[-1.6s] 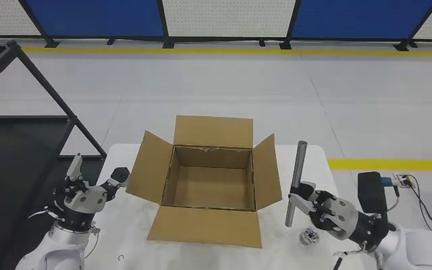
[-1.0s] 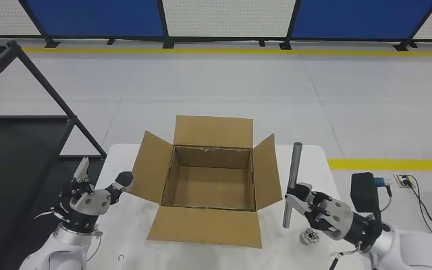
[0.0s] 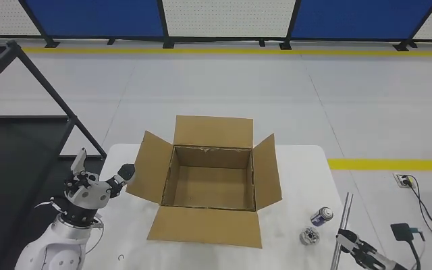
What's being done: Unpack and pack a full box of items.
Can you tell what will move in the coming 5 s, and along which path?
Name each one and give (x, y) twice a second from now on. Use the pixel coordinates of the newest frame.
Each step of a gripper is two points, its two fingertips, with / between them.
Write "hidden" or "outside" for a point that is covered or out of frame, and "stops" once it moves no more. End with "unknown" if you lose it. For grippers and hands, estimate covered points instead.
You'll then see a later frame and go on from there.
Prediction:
metal rod with black band: (341, 234) (339, 239) (337, 242) (337, 242) (336, 242) (333, 241) (329, 241) stops
robot's left gripper: (136, 168)/(80, 149) (135, 170)/(80, 152) (134, 170)/(77, 153) (134, 170)/(77, 153) (134, 170)/(77, 153) (134, 170)/(77, 153) (134, 170)/(77, 153) (134, 170)/(77, 153) (134, 170)/(76, 153) (131, 188)/(86, 164) (134, 189)/(91, 165)
robot's right gripper: (337, 235)/(338, 235) (334, 239)/(334, 239) (335, 244)/(335, 245) (335, 245)/(336, 245) (334, 244)/(335, 244) (330, 243)/(337, 246) (328, 241)/(342, 245) (331, 233)/(345, 237) (332, 215)/(352, 219) (339, 225)/(347, 220) (337, 224)/(345, 218)

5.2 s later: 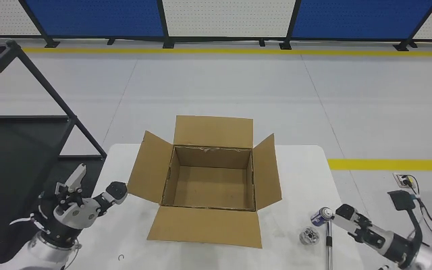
robot's left gripper: (126, 186)/(80, 165) (99, 189)/(45, 171) (101, 193)/(46, 175) stops
robot's right gripper: (333, 219)/(338, 210) (329, 225)/(328, 206) (329, 240)/(329, 213) (334, 244)/(351, 221) (330, 244)/(370, 235) (331, 241)/(374, 237) (324, 237)/(372, 241) (324, 237)/(360, 241) (324, 236)/(353, 242) (323, 238)/(354, 248) (323, 238)/(346, 247)

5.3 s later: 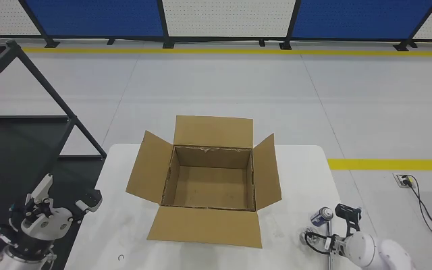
metal rod with black band: (329, 241) (333, 241) (331, 242) (332, 242) (332, 241) (342, 235) (360, 213) (360, 214) (333, 184) (292, 164) (278, 162)
robot's left gripper: (101, 193)/(46, 175) (101, 193)/(46, 175) (101, 193)/(46, 175) (101, 193)/(46, 175) (101, 193)/(46, 175) (101, 193)/(46, 175) (101, 193)/(46, 175) (101, 193)/(46, 175) (105, 193)/(57, 170) (114, 196)/(74, 171) (115, 194)/(77, 168)
robot's right gripper: (323, 238)/(344, 247) (329, 238)/(344, 244) (328, 238)/(338, 242) (328, 239)/(336, 243) (329, 241)/(333, 243) (341, 234)/(344, 236) (357, 212)/(360, 213) (357, 213)/(360, 214) (329, 185)/(333, 184) (290, 166)/(293, 164) (277, 169)/(280, 167)

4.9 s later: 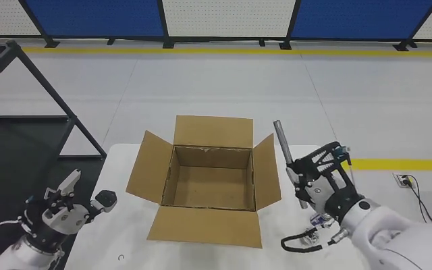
metal rod with black band: (290, 165) (228, 152) (212, 150) (212, 158) (217, 173) (215, 186) (215, 191) stops
robot's left gripper: (115, 195)/(75, 170) (108, 198)/(65, 172) (106, 200)/(62, 175) (110, 199)/(67, 173) (109, 196)/(63, 170) stops
robot's right gripper: (287, 167)/(291, 165) (225, 158)/(227, 155) (209, 155)/(211, 152) (205, 162)/(207, 159) (212, 175)/(213, 173) (212, 187)/(214, 184) (208, 186)/(210, 183) (212, 190)/(213, 188) (209, 199)/(217, 182) (206, 187)/(216, 170) (199, 178)/(212, 157)

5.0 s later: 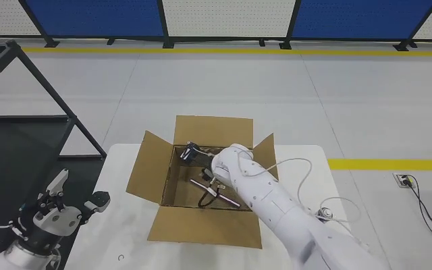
robot's left gripper: (109, 196)/(63, 170) (109, 196)/(63, 170) (109, 196)/(63, 170) (116, 200)/(76, 172) (127, 198)/(94, 172) (128, 198)/(94, 172) (124, 190)/(74, 171) (116, 184)/(64, 172) (119, 186)/(70, 174) stops
robot's right gripper: (199, 178)/(212, 157) (194, 186)/(216, 152) (200, 191)/(223, 155) (193, 191)/(217, 152) (227, 210)/(254, 163) (233, 210)/(262, 164) (253, 216)/(283, 170) (301, 236)/(332, 192) (301, 236)/(332, 193) (309, 251)/(338, 215) (303, 257)/(332, 230)

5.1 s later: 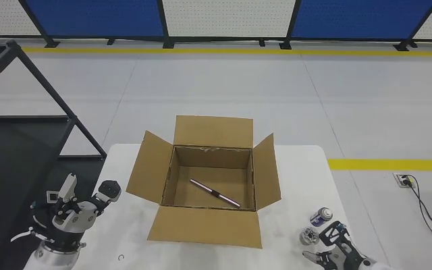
round silver metal part: (309, 236) (309, 236) (308, 235) (313, 233) (322, 231) (325, 229) (327, 222) (293, 211) (260, 199) (228, 187) (205, 161)
robot's right gripper: (303, 256)/(331, 230) (299, 251)/(325, 231) (301, 242)/(316, 231) (304, 242)/(315, 229) (318, 241)/(331, 223) (318, 241)/(331, 223) (324, 235)/(339, 213) (293, 226)/(306, 201) (230, 219)/(242, 193) (224, 214)/(237, 189) (198, 167)/(212, 152)

